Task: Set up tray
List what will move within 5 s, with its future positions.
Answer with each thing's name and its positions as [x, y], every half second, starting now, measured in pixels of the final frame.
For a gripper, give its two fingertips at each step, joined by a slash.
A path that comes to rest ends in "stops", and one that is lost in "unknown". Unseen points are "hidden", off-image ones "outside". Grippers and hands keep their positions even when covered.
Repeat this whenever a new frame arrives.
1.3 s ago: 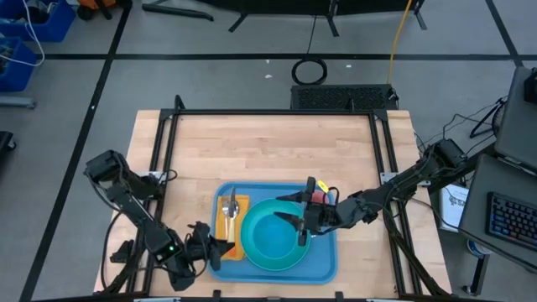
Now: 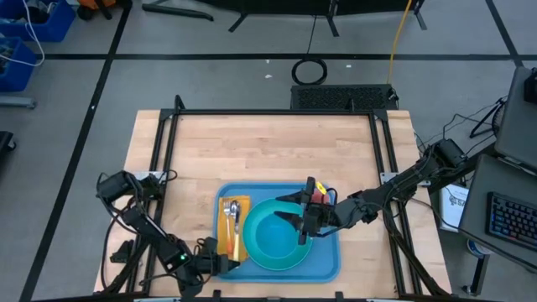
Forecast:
knife with cream handle: [237, 234] [241, 236] [245, 237] [249, 239] stops
blue tray: [276, 232] [279, 232] [282, 231] [285, 231] stops
green plate: [278, 234] [281, 233] [284, 233] [287, 232] stops
small teal bowl: [277, 236] [281, 235] [284, 235] [288, 234] [289, 234] stops
orange napkin: [233, 228] [236, 229] [239, 229] [242, 230] stops
spoon with orange handle: [235, 228] [238, 229] [241, 229] [243, 230] stops
robot's left gripper: [238, 264]/[240, 264] [240, 266]/[241, 265] [243, 269]/[245, 269] [250, 268]/[252, 267] [252, 264]/[254, 263] [252, 265]/[254, 265] [251, 267]/[254, 265] [253, 271]/[256, 270] [250, 282]/[251, 286] [244, 291]/[242, 300] [240, 297]/outside
robot's right gripper: [274, 211]/[276, 199] [274, 211]/[276, 199] [274, 211]/[276, 199] [274, 211]/[276, 198] [274, 212]/[276, 199] [274, 212]/[276, 199] [274, 212]/[276, 199] [274, 212]/[276, 199] [279, 236]/[277, 222] [281, 266]/[276, 254] [271, 294]/[268, 288]

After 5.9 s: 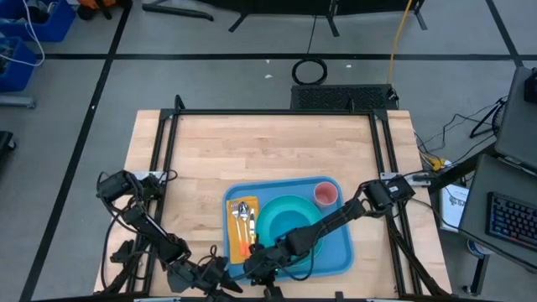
knife with cream handle: [253, 239] [253, 239] [253, 239] [253, 238] [252, 236] [252, 234] [252, 232] [252, 230] stops
robot's right gripper: [253, 287]/[253, 287] [251, 284]/[251, 284] [252, 282]/[252, 282] [251, 274]/[251, 274] [251, 272]/[251, 272] [250, 268]/[250, 268] [251, 264]/[251, 264] [251, 263]/[251, 263] [253, 267]/[253, 267] [254, 263]/[254, 263] [253, 260]/[253, 260]

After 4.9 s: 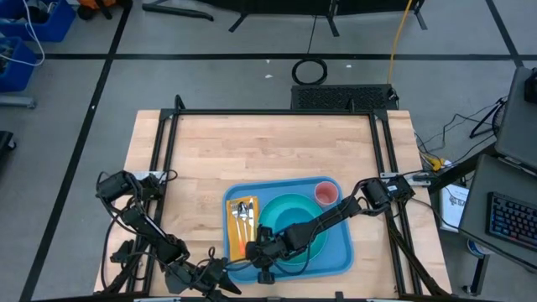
robot's left gripper: [240, 296]/outside [240, 296]/outside [240, 296]/outside [249, 283]/[247, 293] [257, 264]/[257, 264] [246, 236]/[246, 236] [231, 227]/[231, 227] [213, 223]/[213, 223] [211, 212]/[210, 212] [209, 204]/[209, 205] [209, 202]/[209, 204]
robot's right gripper: [253, 260]/[253, 260] [253, 257]/[253, 257] [251, 276]/[251, 276] [268, 272]/[268, 272] [296, 239]/[296, 239] [316, 221]/[316, 221] [337, 209]/[337, 209] [346, 206]/[346, 206] [345, 201]/[345, 201] [346, 185]/[346, 185] [346, 184]/[346, 184]

